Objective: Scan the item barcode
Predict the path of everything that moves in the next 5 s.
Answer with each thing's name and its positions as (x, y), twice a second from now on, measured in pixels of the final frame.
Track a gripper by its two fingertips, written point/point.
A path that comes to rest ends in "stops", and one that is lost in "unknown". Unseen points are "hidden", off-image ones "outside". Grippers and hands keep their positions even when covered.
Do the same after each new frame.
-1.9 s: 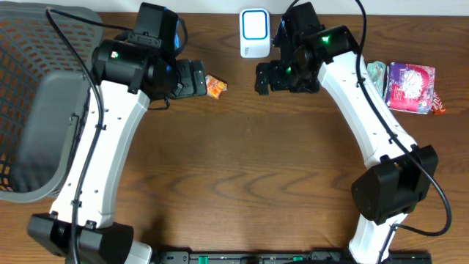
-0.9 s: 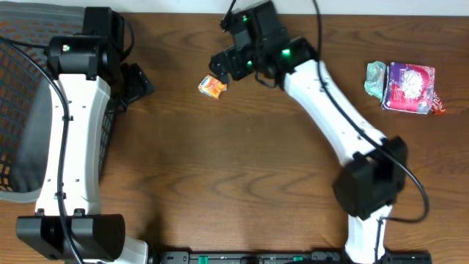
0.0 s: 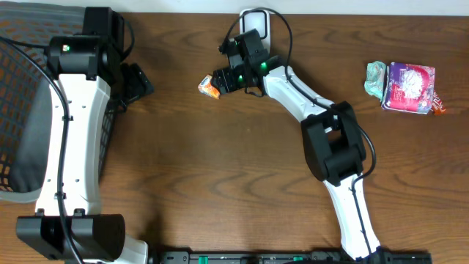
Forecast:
small orange packet: (213, 87) (218, 93) (239, 103) (242, 102) (242, 103) hidden hidden hidden hidden hidden (339, 68)
robot's right gripper: (213, 82)/(231, 77) (225, 92)/(225, 92) (242, 95)/(242, 95) (241, 71)/(258, 68) (238, 105)/(246, 104) (256, 83)/(256, 83) (280, 36)/(280, 36) (279, 12)/(279, 12) (264, 26)/(264, 26) (331, 41)/(331, 41) (316, 69)/(347, 66)

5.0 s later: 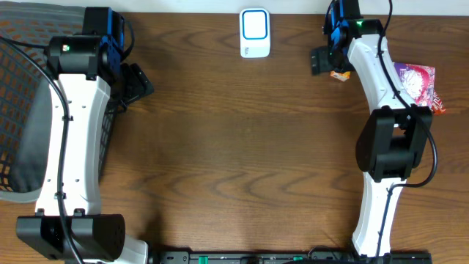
robot's left gripper: (99, 111)/(138, 92) (99, 111)/(138, 92) (99, 111)/(138, 92) (99, 111)/(138, 92) (99, 111)/(138, 92) (98, 111)/(137, 92) (98, 111)/(137, 92) (99, 109)/(137, 90) (103, 94)/(139, 74) (163, 98)/(202, 93) (180, 109)/(219, 109)
robot's right gripper: (316, 69)/(347, 66) (331, 38)/(373, 41) (321, 64)/(368, 63) (306, 104)/(348, 101) (323, 114)/(369, 113) (328, 145)/(371, 147) (326, 143)/(369, 145) (319, 144)/(360, 145) (320, 138)/(362, 140) (320, 143)/(362, 144) (312, 144)/(352, 144)

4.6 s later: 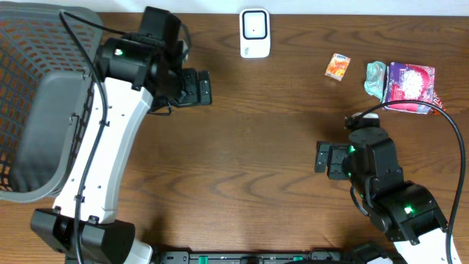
robot's left gripper: (168, 99)/(208, 96) (184, 112)/(222, 114) (183, 100)/(222, 102) stops
robot's right gripper: (319, 143)/(360, 144) (315, 139)/(355, 140) (334, 137)/(378, 141) (343, 93)/(382, 99) (319, 90)/(349, 97) (323, 90)/(355, 97) (325, 86)/(357, 92) (337, 75)/(371, 80) (375, 61)/(412, 70) (382, 71)/(420, 86) (352, 129)/(390, 140)

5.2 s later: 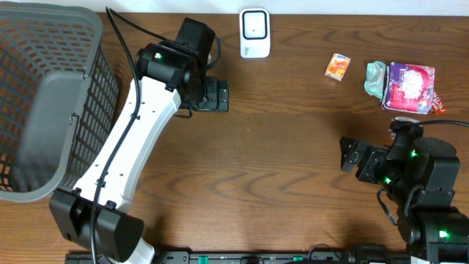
robot's right gripper: (343, 138)/(380, 146) (339, 153)/(376, 162) (341, 148)/(381, 149) (334, 156)/(375, 148) (336, 150)/(376, 143) (338, 148)/(378, 146) (340, 150)/(380, 149) stops

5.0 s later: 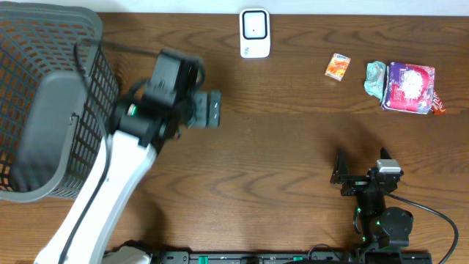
robot's left gripper: (177, 99)/(216, 105) (150, 128)/(188, 134) (142, 148)/(179, 154) (136, 141)/(175, 149) (137, 146)/(175, 154) (120, 150)/(160, 150) stops

